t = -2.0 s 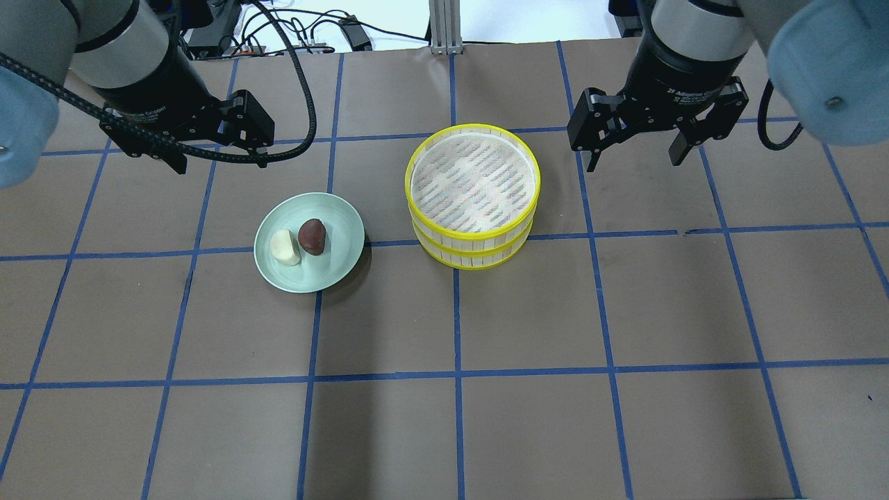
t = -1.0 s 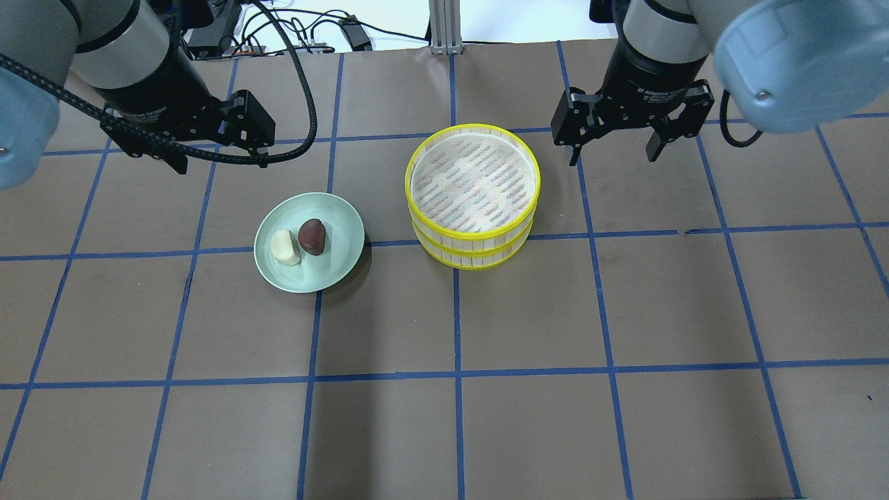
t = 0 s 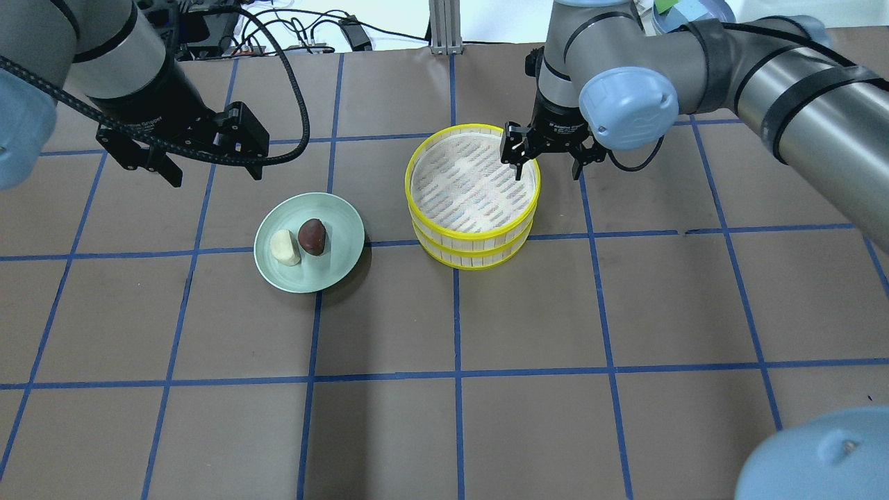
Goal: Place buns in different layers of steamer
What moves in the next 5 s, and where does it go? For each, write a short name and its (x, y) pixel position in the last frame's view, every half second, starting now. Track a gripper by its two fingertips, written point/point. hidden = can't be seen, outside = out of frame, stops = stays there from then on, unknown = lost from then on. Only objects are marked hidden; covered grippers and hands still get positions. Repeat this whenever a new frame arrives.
yellow-rimmed upper steamer tier: (472, 189) (474, 195) (477, 199) (557, 169) (613, 178) (667, 190) (672, 190) stops
robot's left gripper: (173, 185)/(243, 176) (169, 187)/(231, 174) (199, 191)/(252, 179) (232, 218)/(272, 206) (250, 233)/(287, 221) (254, 239)/(290, 227) (259, 244)/(294, 232) (261, 245)/(295, 233) (263, 245)/(296, 233) (269, 246)/(294, 237) (274, 230)/(278, 228)
robot's right gripper: (518, 188)/(566, 188) (535, 200)/(546, 200) (547, 185)/(553, 185) (622, 161)/(628, 161) (729, 161)/(735, 160) (740, 165)/(746, 164) (749, 161)/(755, 159) stops

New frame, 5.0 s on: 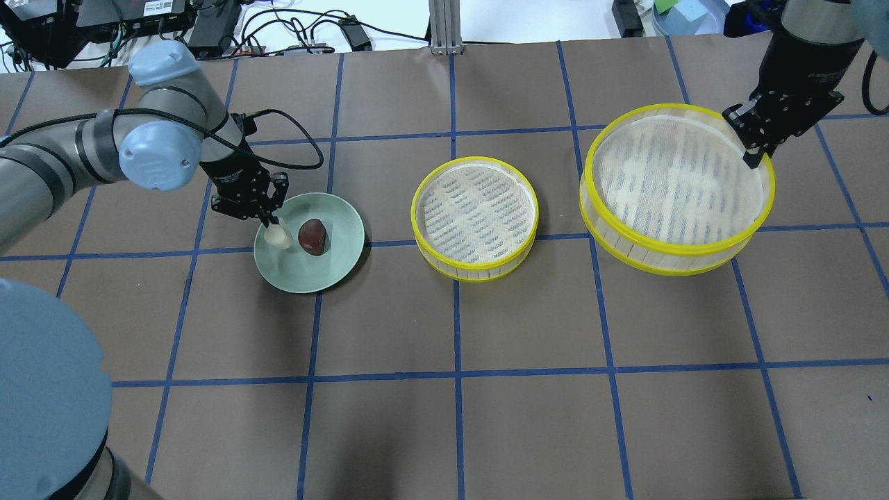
yellow-rimmed upper steamer tier: (676, 189) (676, 189) (676, 189) (676, 189) (672, 187) (668, 186) (634, 176) (518, 171) (471, 187) (463, 199) (470, 200)
white bun: (276, 236) (271, 184) (344, 169) (417, 183) (437, 190) (451, 195) (460, 199) hidden hidden hidden hidden
robot's left gripper: (272, 225)/(276, 224) (258, 175)/(261, 173) (339, 161)/(342, 160) (412, 175)/(415, 174) (455, 182)/(458, 180) (441, 185)/(472, 165) (373, 170)/(420, 153) (291, 164)/(343, 161) (268, 192)/(314, 201) (289, 224)/(332, 232) (300, 232)/(338, 239)
robot's right gripper: (749, 163)/(755, 161) (749, 163)/(755, 161) (749, 164)/(755, 162) (749, 164)/(755, 162) (749, 164)/(755, 163) (748, 164)/(755, 162) (711, 159)/(717, 158) (589, 161)/(595, 160) (537, 177)/(542, 177) (527, 188)/(532, 187) (535, 186)/(540, 186)

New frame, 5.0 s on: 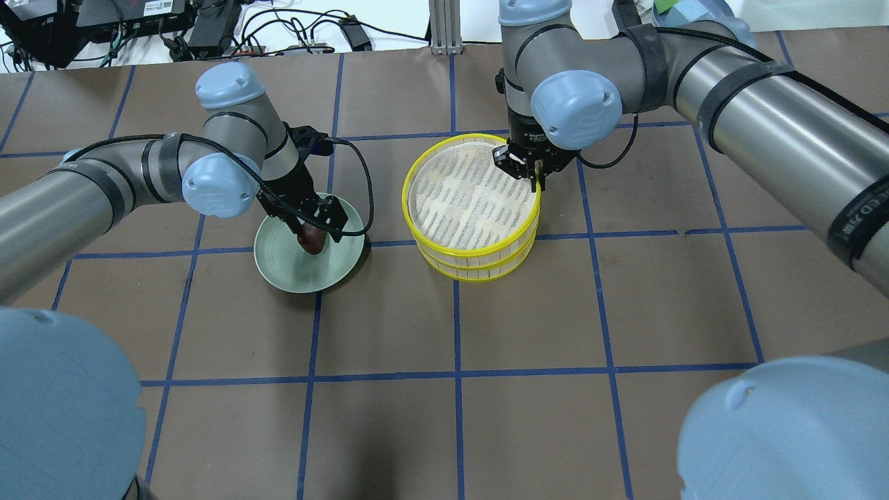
brown bun: (313, 236) (321, 239) (315, 229) (305, 215) (293, 197) (285, 183) (283, 178) (285, 176) (286, 176) (287, 176) (294, 176)
robot's left gripper: (300, 232)/(339, 239) (303, 231)/(338, 239) (312, 234)/(325, 237) (307, 213)/(312, 214) (291, 192)/(296, 192) (285, 179)/(289, 179) (283, 173)/(288, 173) stops

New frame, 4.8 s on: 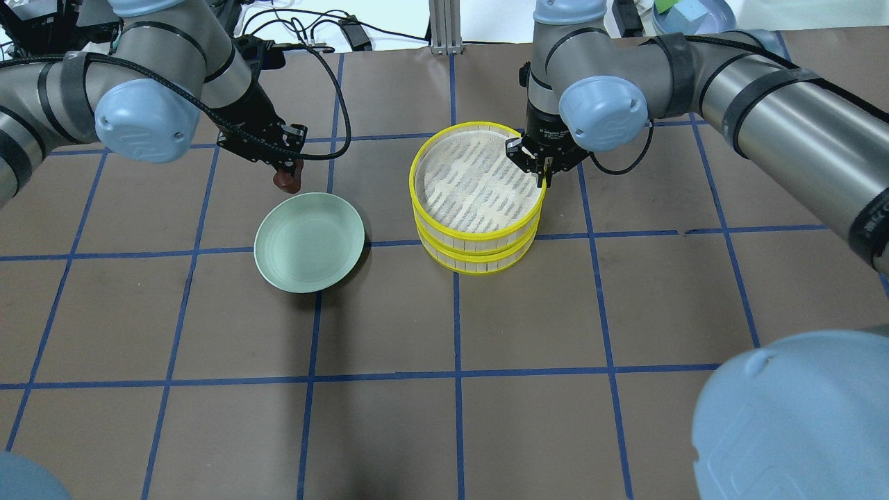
brown bun: (288, 176) (302, 175) (314, 173) (394, 159) (425, 157) (415, 157) (436, 170) (460, 170) (484, 167) (508, 165) (514, 164)
robot's left gripper: (287, 173)/(292, 173) (288, 173)/(293, 173) (333, 162)/(338, 161) (394, 156)/(399, 154) (425, 154)/(430, 152) (414, 157)/(444, 139) (425, 167)/(472, 136) (446, 176)/(495, 147) (384, 175)/(437, 160) (294, 180)/(354, 176) (226, 188)/(297, 189)
robot's right gripper: (541, 182)/(546, 182) (543, 186)/(547, 186) (542, 185)/(547, 185) (542, 187)/(547, 187) (539, 189)/(543, 189) (539, 184)/(551, 184) (547, 144)/(608, 145) (572, 135)/(646, 132) (578, 137)/(653, 133) (579, 138)/(653, 135) (580, 146)/(655, 143)

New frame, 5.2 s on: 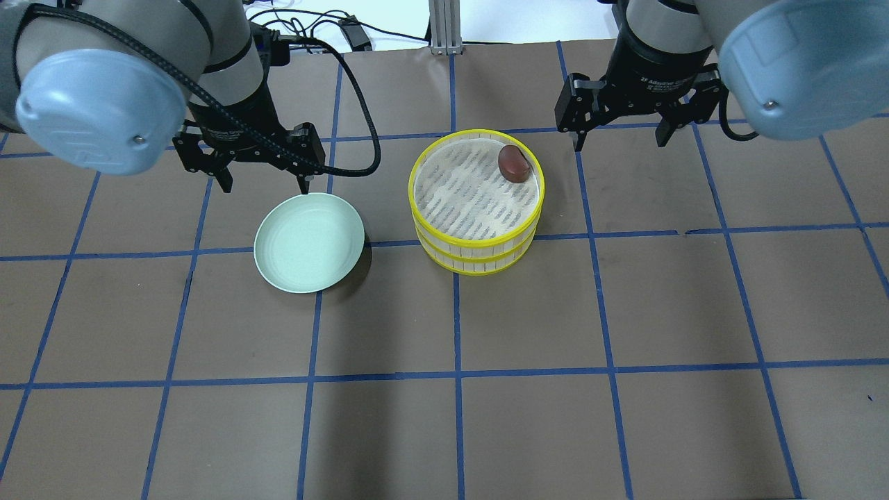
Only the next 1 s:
robot's left gripper: (213, 187)/(285, 186) (204, 195)/(277, 192) (198, 200)/(270, 196)

